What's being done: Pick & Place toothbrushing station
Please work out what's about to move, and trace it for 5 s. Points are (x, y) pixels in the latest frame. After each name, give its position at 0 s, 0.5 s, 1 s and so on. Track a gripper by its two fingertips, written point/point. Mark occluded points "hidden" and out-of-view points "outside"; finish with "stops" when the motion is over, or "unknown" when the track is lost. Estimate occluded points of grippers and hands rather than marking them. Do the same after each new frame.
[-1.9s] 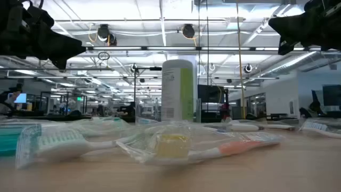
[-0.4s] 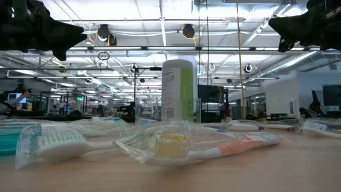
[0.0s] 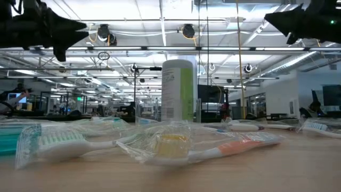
wrapped light green toothbrush: (85, 122) (85, 122) (85, 122) (85, 122) (85, 122) (85, 122) (84, 122) (94, 107) (111, 83) (128, 58) (135, 64)
robot's left gripper: (89, 32)/(87, 25) (101, 33)/(100, 25) (93, 79)/(95, 75) (88, 98)/(92, 95) (77, 116)/(86, 116) (78, 121)/(86, 120) (74, 126)/(81, 126) (78, 125)/(80, 125) (101, 110)/(102, 110) (135, 47)/(136, 46) (149, 43)/(150, 43)
robot's right gripper: (263, 24)/(263, 24) (255, 33)/(255, 33) (249, 47)/(249, 48) (249, 53)/(249, 53) stops

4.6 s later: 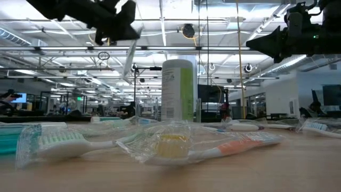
wrapped light green toothbrush: (131, 53) (136, 67) (140, 81) (144, 95) (147, 99) stops
wrapped slim white toothbrush: (262, 125) (262, 125) (262, 125) (262, 125) (262, 125) (262, 125) (262, 125) (262, 125) (262, 125) (262, 125) (253, 116)
robot's left gripper: (139, 36)/(140, 35) (149, 50)/(151, 50) (151, 64)/(152, 63) (148, 75)/(150, 75) (144, 73)/(151, 73) (142, 59)/(148, 58) (132, 65)/(136, 63) stops
robot's right gripper: (249, 53)/(249, 53) (249, 53)/(249, 53) (249, 53)/(249, 53) (249, 53)/(249, 53) (249, 53)/(249, 53) (249, 51)/(249, 51) (243, 64)/(243, 64) (225, 90)/(225, 91) (235, 117)/(240, 115) (235, 125)/(238, 124) (222, 108)/(223, 108)

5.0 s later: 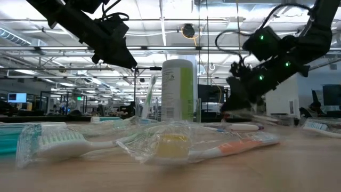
wrapped slim white toothbrush: (253, 116) (229, 84) (205, 51) (185, 59) (178, 73) (177, 88) (179, 94) (181, 98) stops
robot's left gripper: (132, 67)/(137, 64) (133, 66)/(137, 64) (135, 62)/(140, 59) (136, 61)/(140, 59) (136, 62)/(140, 59) (135, 65)/(139, 62) (136, 64)/(139, 62) (136, 64)/(139, 61) (136, 64)/(140, 60) (118, 83)/(123, 81) (112, 91)/(118, 89)
robot's right gripper: (222, 108)/(223, 108) (206, 29)/(206, 29) (194, 17)/(194, 18) (171, 39)/(171, 40) (164, 55)/(165, 55) (165, 67)/(167, 67) (165, 68)/(170, 69) (188, 58)/(191, 59) (223, 77)/(224, 79) (231, 88)/(232, 90) (232, 89)/(233, 91)

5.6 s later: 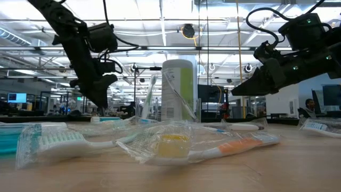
small teal mouthwash bottle: (106, 120) (106, 120) (106, 120) (110, 119) (119, 105) (140, 78) (169, 61) (166, 89) (167, 99) (170, 106) (172, 108)
robot's left gripper: (102, 106)/(107, 107) (94, 116)/(98, 117) (95, 122)/(98, 123) (98, 121)/(101, 122) (112, 110)/(114, 111) (131, 59)/(132, 61) (159, 55)/(156, 60) (161, 77)/(156, 80) (165, 85)/(159, 87) (177, 84)/(168, 89) (179, 58)/(174, 66)

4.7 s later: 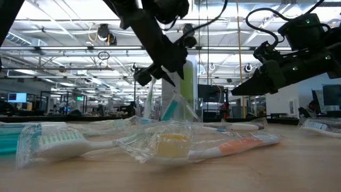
wrapped green and white toothbrush: (107, 125) (107, 125) (107, 125) (107, 125) (107, 125) (105, 124) (103, 122) (106, 119) (120, 106) (131, 95) (137, 91)
robot's left gripper: (182, 77)/(175, 84) (167, 38)/(165, 43) (120, 40)/(121, 38) (111, 84)/(116, 83) (122, 109)/(129, 107) (125, 118)/(132, 117) (127, 123)/(131, 122) (131, 115)/(131, 115) (134, 83)/(134, 83) (136, 58)/(136, 58) (143, 29)/(143, 29)
robot's right gripper: (232, 91)/(233, 92) (233, 92)/(233, 93) (233, 93)/(234, 94) (233, 93)/(234, 94) (233, 92)/(233, 93) (233, 92)/(233, 92) (233, 92)/(233, 92) (233, 92)/(233, 92) (232, 91)/(233, 92) (233, 92)/(233, 92) (236, 98)/(236, 99)

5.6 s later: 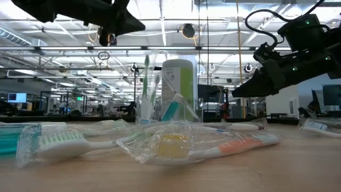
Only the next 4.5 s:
wrapped purple and white toothbrush: (229, 127) (229, 127) (229, 127) (229, 127) (229, 127) (228, 127) (231, 121) (210, 70) (194, 47) (187, 62)
robot's left gripper: (145, 27)/(145, 27) (141, 41)/(141, 41) (116, 52)/(121, 51) (116, 51)/(121, 50) (118, 53)/(123, 51) (118, 53)/(123, 52) (117, 55)/(122, 54) stops
robot's right gripper: (233, 92)/(234, 93) (233, 92)/(234, 93) (230, 77)/(229, 81) (209, 74)/(208, 81) (192, 112)/(195, 113) (197, 132)/(199, 131) (197, 126)/(197, 126) (183, 58)/(183, 58) (178, 27)/(178, 27) (178, 47)/(178, 47)

